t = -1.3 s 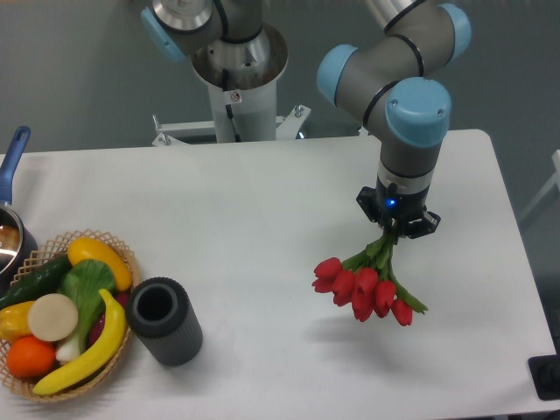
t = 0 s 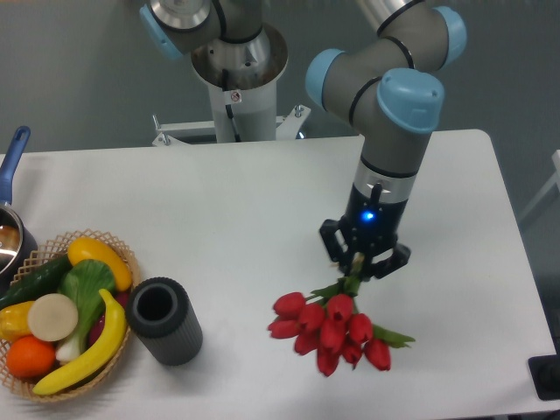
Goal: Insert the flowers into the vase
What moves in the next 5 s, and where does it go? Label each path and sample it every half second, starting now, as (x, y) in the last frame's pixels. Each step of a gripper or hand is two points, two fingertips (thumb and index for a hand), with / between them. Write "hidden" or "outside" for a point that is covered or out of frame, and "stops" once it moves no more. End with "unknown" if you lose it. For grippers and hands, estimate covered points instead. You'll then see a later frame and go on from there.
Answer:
red tulip bouquet: (335, 325) (267, 326) (194, 288) (133, 265) (93, 275) (73, 284) (74, 277) (87, 269) (104, 277) (118, 292) (134, 302)
gripper: (353, 286)/(353, 286) (283, 314)/(283, 314) (213, 297)/(213, 297) (158, 286)/(158, 286) (119, 293)/(119, 293) (100, 311)/(100, 311) (104, 304)/(103, 301) (113, 298)/(111, 295) (133, 304)/(129, 297) (142, 315)/(135, 300) (158, 323)/(136, 280)

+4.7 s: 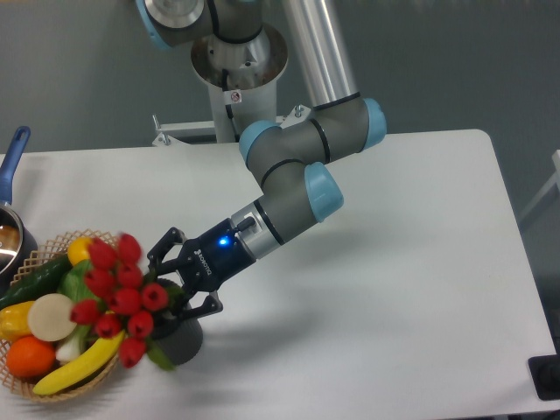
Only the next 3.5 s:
red tulip bouquet: (123, 299) (142, 304) (142, 304) (142, 304) (142, 304) (152, 280) (187, 221) (203, 198)
dark gray ribbed vase: (165, 321) (165, 321) (165, 321) (165, 321) (165, 321) (168, 299) (193, 246) (209, 237)
human hand: outside outside outside outside (138, 387)/(200, 349) (148, 340)/(203, 313) (172, 283)/(223, 265) (177, 295)/(216, 275)
gripper: (153, 321)/(136, 287) (161, 322)/(139, 279) (180, 312)/(152, 263) (237, 274)/(201, 233) (318, 235)/(271, 204) (368, 245)/(320, 223) (394, 231)/(347, 215) (407, 211)/(360, 196)

